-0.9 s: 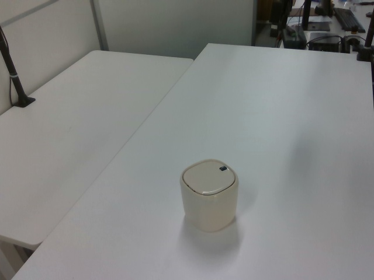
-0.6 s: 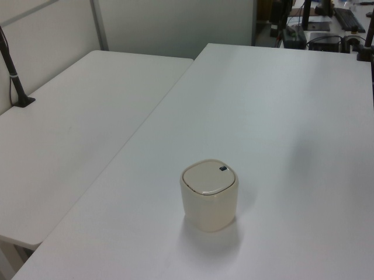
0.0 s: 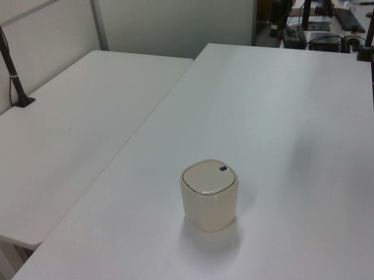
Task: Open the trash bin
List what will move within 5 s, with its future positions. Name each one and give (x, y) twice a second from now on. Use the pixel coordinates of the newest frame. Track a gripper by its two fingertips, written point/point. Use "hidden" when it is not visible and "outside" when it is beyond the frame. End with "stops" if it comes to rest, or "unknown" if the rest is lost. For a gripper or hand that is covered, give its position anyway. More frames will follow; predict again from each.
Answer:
gripper: (282, 28)/(274, 37) (282, 28)/(274, 37) (280, 32)/(273, 40) (272, 43)/(266, 51) (244, 81)/(244, 81) (226, 121)/(225, 121) (222, 158)/(222, 158) (218, 168)/(218, 168) (218, 170)/(218, 170) (219, 173)/(219, 173) (216, 162)/(216, 162)

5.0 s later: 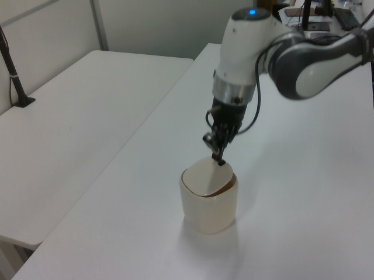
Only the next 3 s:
gripper: (216, 158)/(216, 158) (227, 102)/(227, 102) (253, 55)/(253, 55) (277, 32)/(276, 32) (285, 28)/(282, 30) (285, 20)/(277, 28) (283, 22)/(275, 32)

